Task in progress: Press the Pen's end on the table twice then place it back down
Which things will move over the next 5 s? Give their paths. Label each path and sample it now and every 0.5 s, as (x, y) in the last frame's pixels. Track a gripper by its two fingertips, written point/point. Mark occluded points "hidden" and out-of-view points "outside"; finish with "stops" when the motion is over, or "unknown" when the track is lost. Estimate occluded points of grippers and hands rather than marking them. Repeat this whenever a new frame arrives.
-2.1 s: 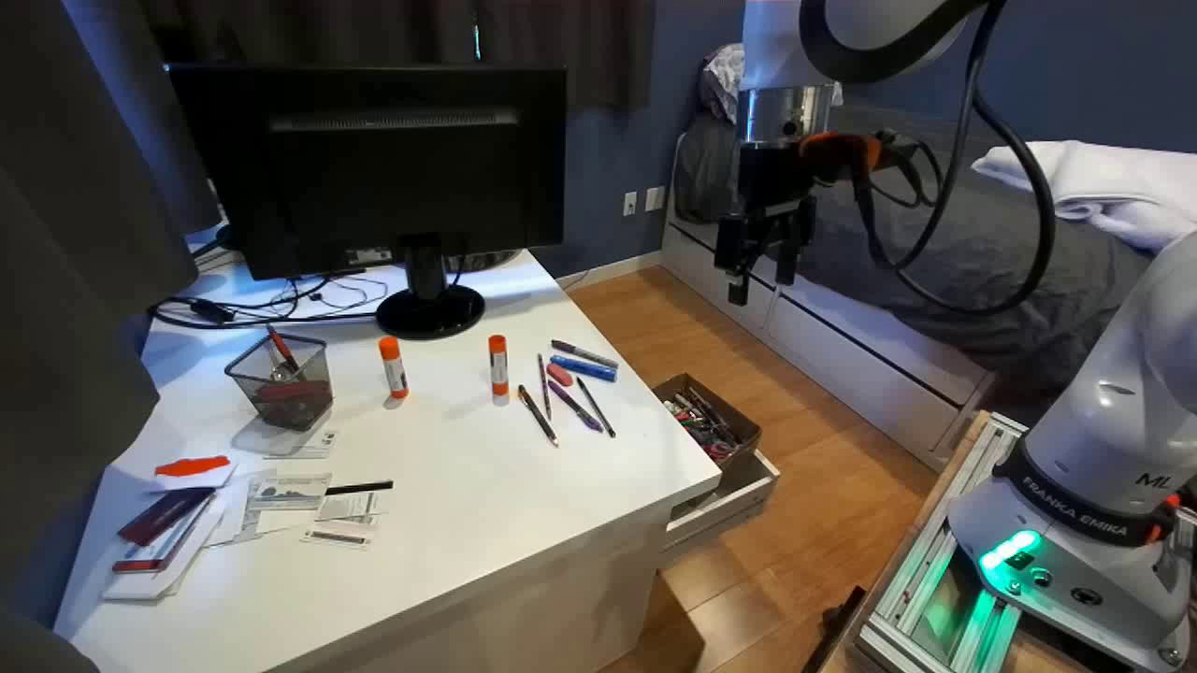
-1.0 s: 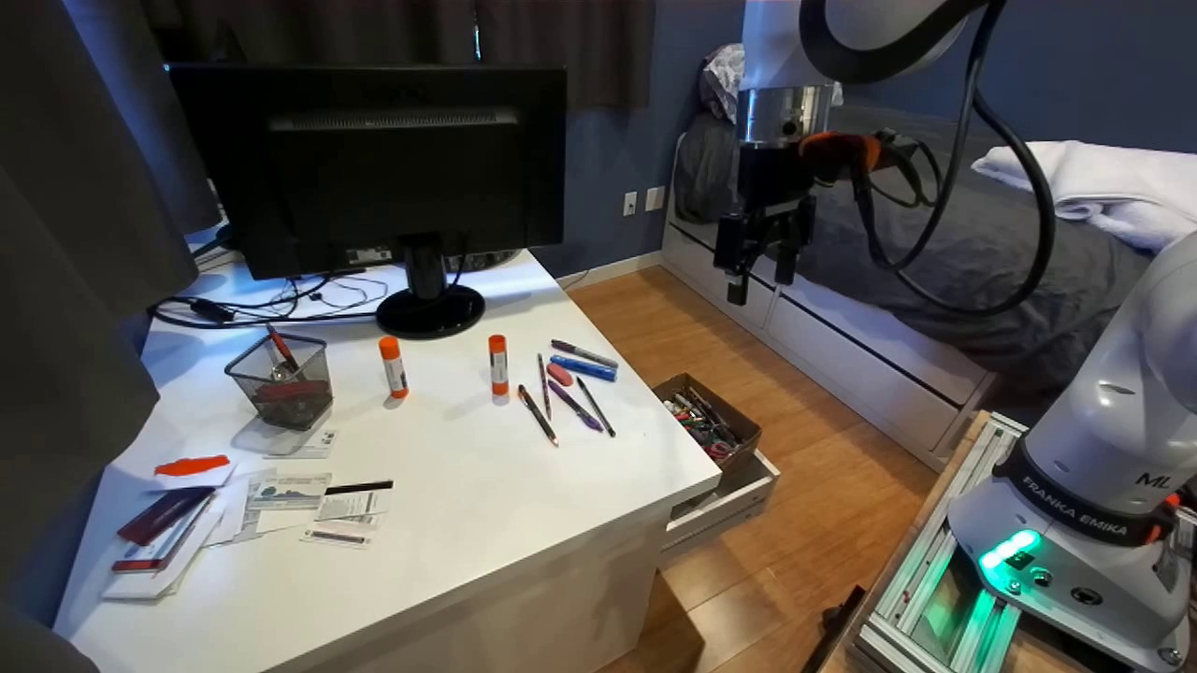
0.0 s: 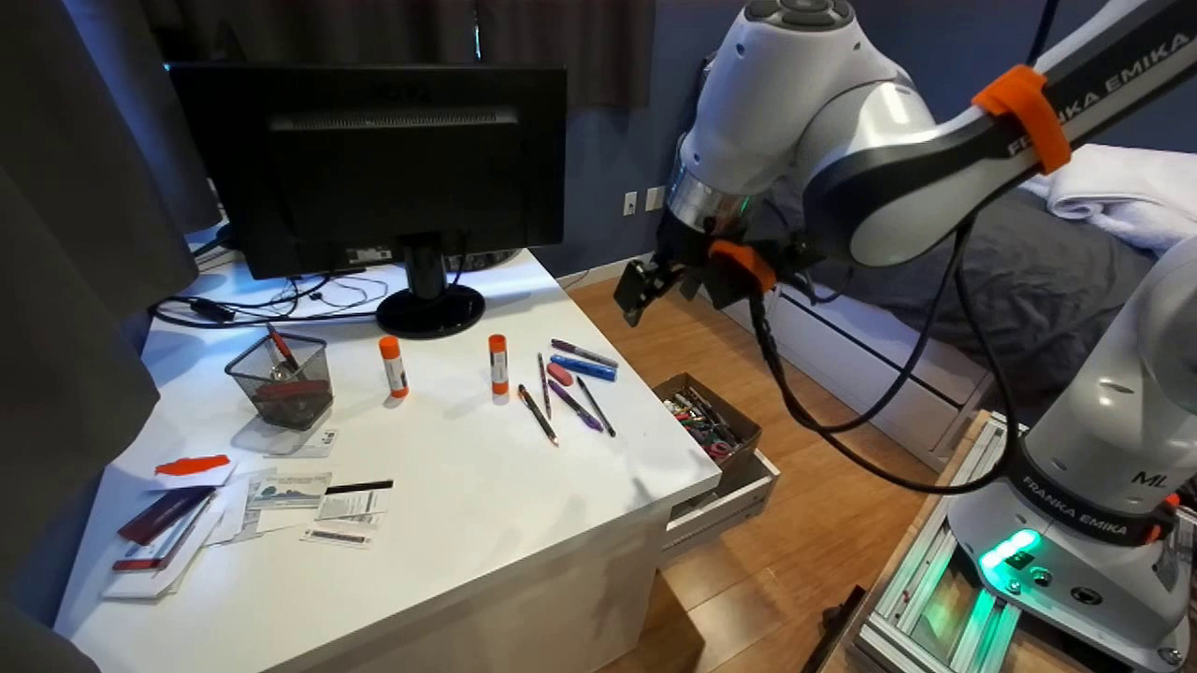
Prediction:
gripper: (682, 294)/(631, 318) (674, 322)/(621, 345) (670, 317)/(617, 337) (652, 354)/(600, 372) (620, 388)/(569, 407) (598, 418)/(548, 437) (579, 422)/(529, 439) (564, 421)/(523, 433) (550, 421)/(536, 425) (540, 423)/(533, 424) (543, 401)/(536, 402)

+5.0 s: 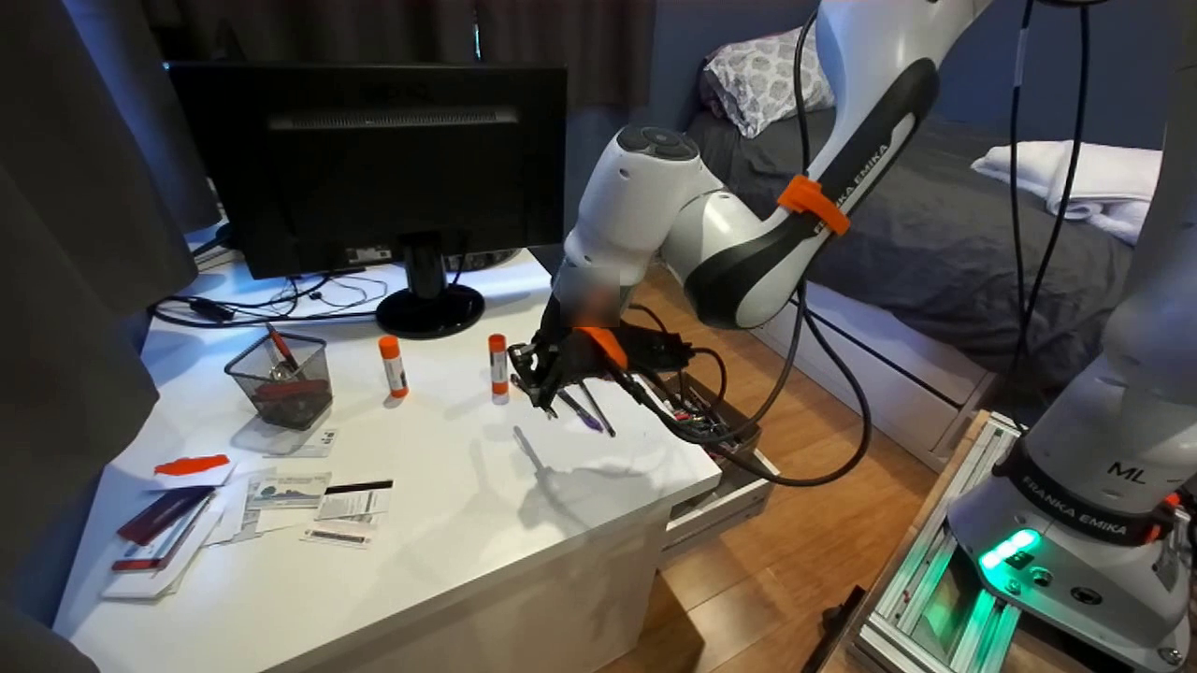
black pen with orange ends: (533, 396) (531, 384) (529, 381) (520, 375) (516, 385) (532, 379) (535, 379) (537, 383) (539, 400) (542, 420) (544, 440)
gripper: (543, 401)/(536, 402) (538, 378)/(530, 378) (539, 382)/(531, 382) (528, 375)/(519, 375) (523, 383)/(514, 381) (545, 372)/(536, 370) (546, 375)/(537, 373) (551, 378)/(543, 375) (558, 390)/(550, 386) (557, 414)/(549, 411) (558, 428)/(550, 425)

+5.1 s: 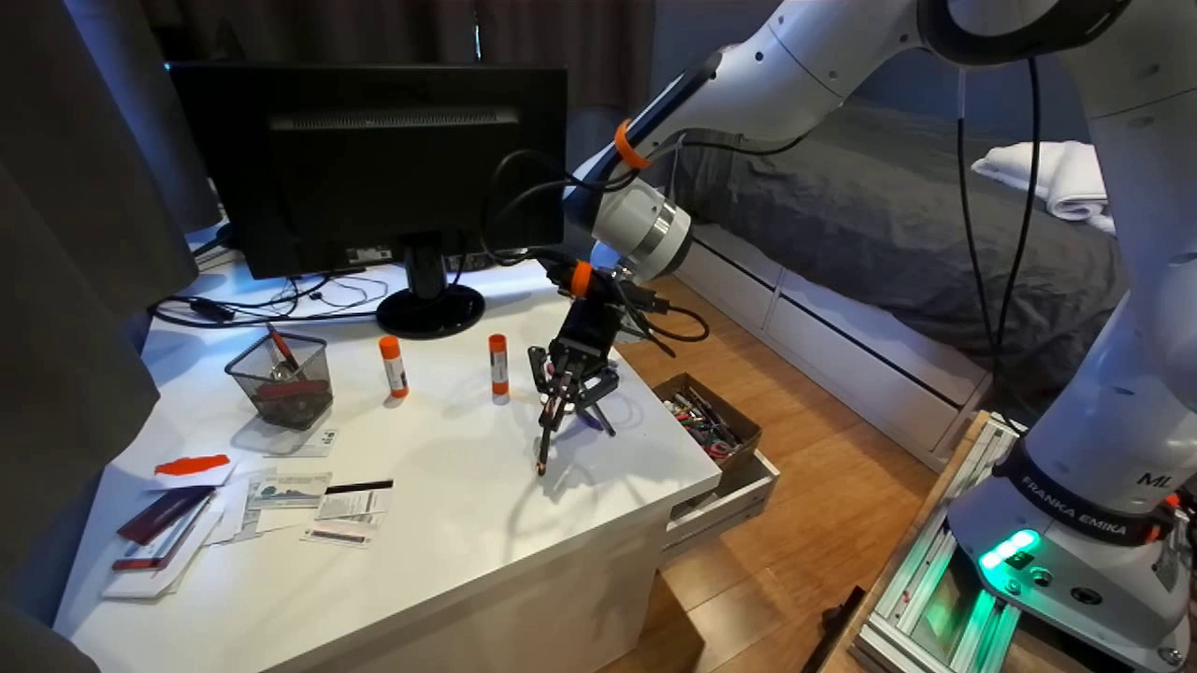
black pen with orange ends: (544, 443) (544, 445) (536, 439) (518, 423) (520, 426) (530, 444) (539, 451) (545, 444) (551, 437) (541, 423) (521, 404)
gripper: (557, 430)/(549, 428) (555, 434)/(547, 432) (549, 428)/(541, 425) (526, 404)/(517, 401) (531, 409)/(523, 407) (546, 437)/(538, 435) (547, 443)/(540, 441) (537, 428)/(528, 425) (555, 427)/(547, 426) (560, 429)/(551, 430) (526, 406)/(518, 406)

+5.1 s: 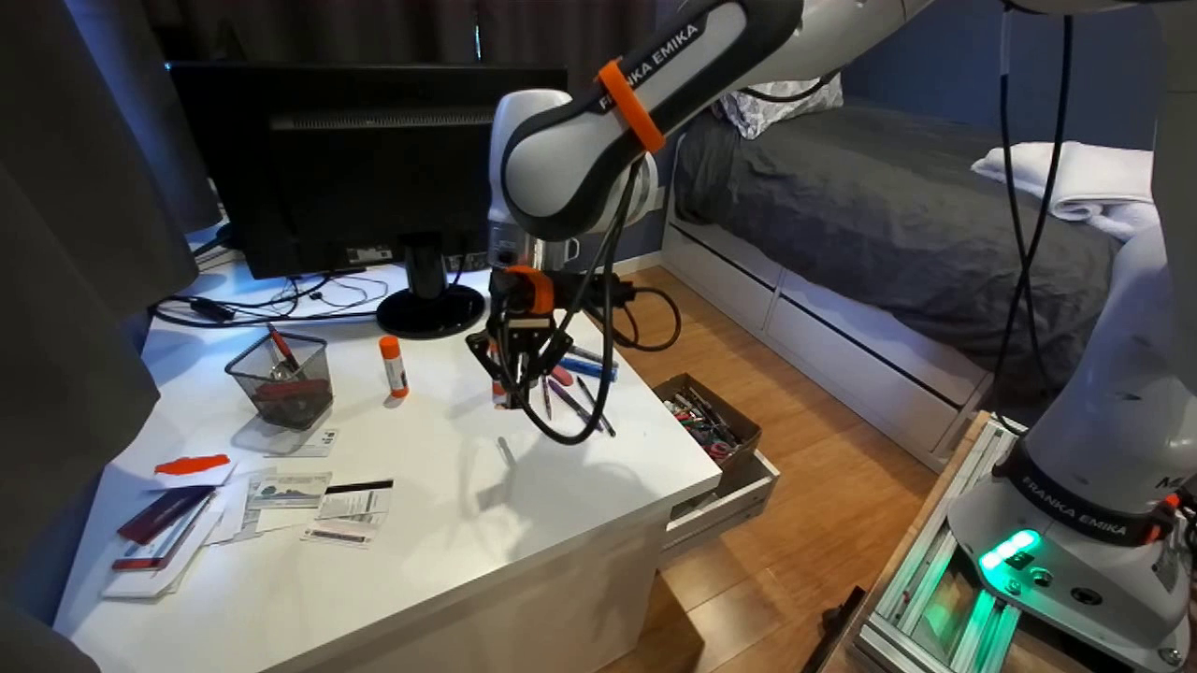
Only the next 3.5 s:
gripper: (523, 404)/(516, 404) (525, 403)/(518, 405) (525, 402)/(518, 404) (524, 403)/(518, 404) (535, 413)/(528, 415) (538, 419)/(532, 422) (554, 420)/(527, 433) (573, 408)/(518, 428)

